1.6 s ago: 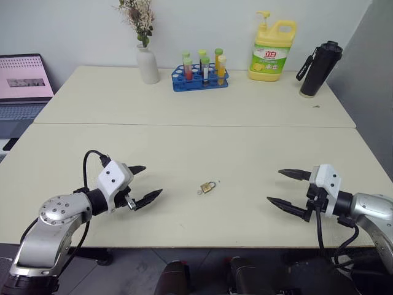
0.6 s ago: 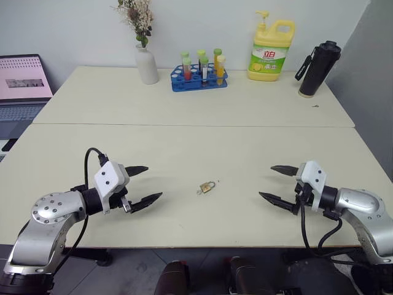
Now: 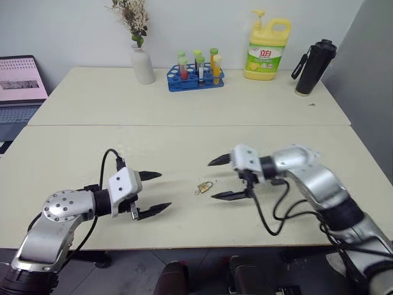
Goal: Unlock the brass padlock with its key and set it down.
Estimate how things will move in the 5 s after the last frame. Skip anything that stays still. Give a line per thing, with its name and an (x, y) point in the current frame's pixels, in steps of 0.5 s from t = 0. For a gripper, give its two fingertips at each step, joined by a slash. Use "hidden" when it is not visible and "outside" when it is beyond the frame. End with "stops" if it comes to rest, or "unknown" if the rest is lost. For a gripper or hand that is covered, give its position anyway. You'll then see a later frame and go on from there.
brass padlock: (207, 187) (207, 187) (208, 185) (216, 179) (231, 182) (243, 192) (243, 192) (246, 189) (249, 186) (237, 156) (231, 149)
small silver key: (200, 192) (200, 192) (201, 190) (208, 182) (223, 182) (234, 191) (234, 191) (237, 188) (239, 185) (227, 156) (220, 149)
left gripper: (162, 175)/(172, 203) (162, 179)/(172, 207) (163, 182)/(172, 211) (165, 182)/(174, 211) (176, 182)/(184, 212) (189, 182)/(194, 214) (193, 181)/(198, 213) (193, 179)/(200, 210) (194, 177)/(201, 208) (202, 150)/(212, 174) (216, 135)/(227, 156)
right gripper: (208, 165)/(211, 197) (202, 173)/(207, 200) (200, 178)/(206, 200) (209, 174)/(211, 187) (225, 176)/(224, 188) (239, 181)/(235, 201) (247, 181)/(238, 204) (247, 181)/(242, 197) (246, 181)/(245, 191) (235, 151)/(234, 161) (229, 143)/(229, 155)

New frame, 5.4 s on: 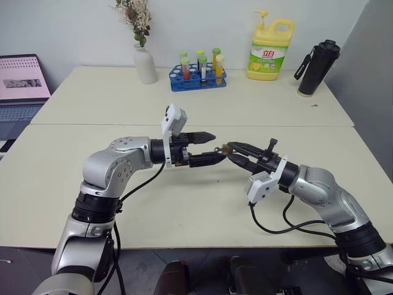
left gripper: (216, 137)/(227, 156) (219, 149)/(221, 154) (220, 151)/(221, 152) (220, 150)/(221, 152) (221, 151)/(222, 153) (221, 151)/(221, 153) (220, 152)/(220, 154) (219, 147)/(221, 161) (220, 143)/(227, 159) (223, 146)/(229, 158) (226, 149)/(230, 157)

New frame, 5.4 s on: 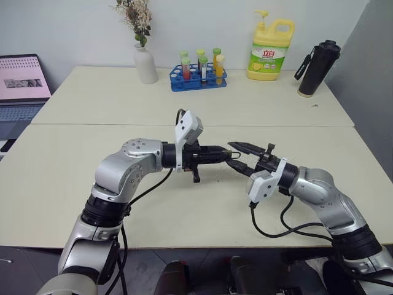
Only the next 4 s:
brass padlock: (230, 155) (231, 158) (231, 161) (229, 168) (228, 172) (224, 174) (226, 182) (221, 186) (219, 187)
small silver key: (219, 155) (219, 157) (219, 159) (218, 165) (218, 169) (215, 171) (217, 181) (211, 188) (209, 189)
left gripper: (228, 152)/(232, 157) (229, 154)/(230, 159) (229, 157)/(229, 163) (230, 163)/(229, 170) (229, 167)/(228, 173) (224, 168)/(226, 173) (229, 177)/(230, 180) (230, 175)/(234, 183) (220, 140)/(230, 161)
right gripper: (227, 143)/(226, 161) (234, 153)/(231, 163) (233, 160)/(232, 162) (233, 161)/(233, 163) (236, 172)/(235, 177) (246, 182)/(244, 198) (246, 175)/(240, 204) (247, 173)/(240, 204) (249, 172)/(242, 202)

